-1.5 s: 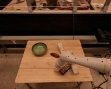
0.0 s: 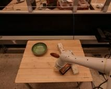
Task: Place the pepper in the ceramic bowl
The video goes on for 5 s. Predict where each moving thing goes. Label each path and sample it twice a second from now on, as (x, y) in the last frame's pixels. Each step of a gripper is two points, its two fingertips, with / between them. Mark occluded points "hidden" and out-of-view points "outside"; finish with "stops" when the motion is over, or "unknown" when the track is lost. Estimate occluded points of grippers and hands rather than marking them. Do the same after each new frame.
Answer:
robot's right gripper: (54, 69)/(54, 66) (58, 64)/(59, 61) (59, 57)/(60, 55) (61, 56)/(62, 50) (60, 56)/(62, 51) (58, 57)/(59, 52) (57, 56)/(58, 51) (57, 56)/(58, 51) (57, 58)/(58, 52) (57, 59)/(59, 50) (55, 59)/(59, 50)

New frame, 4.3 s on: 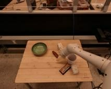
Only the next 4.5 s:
dark red pepper: (55, 54) (55, 54) (55, 55) (54, 55) (52, 54) (50, 53) (48, 51) (44, 49) (41, 47) (39, 46)
robot's right gripper: (57, 59)/(58, 51) (56, 59)/(59, 50) (55, 59)/(58, 51) (54, 58)/(56, 53) (54, 56)/(55, 54) (53, 54)/(54, 52) (51, 52)/(51, 49) (46, 49)/(46, 46) (41, 50)/(43, 43) (41, 50)/(43, 42)

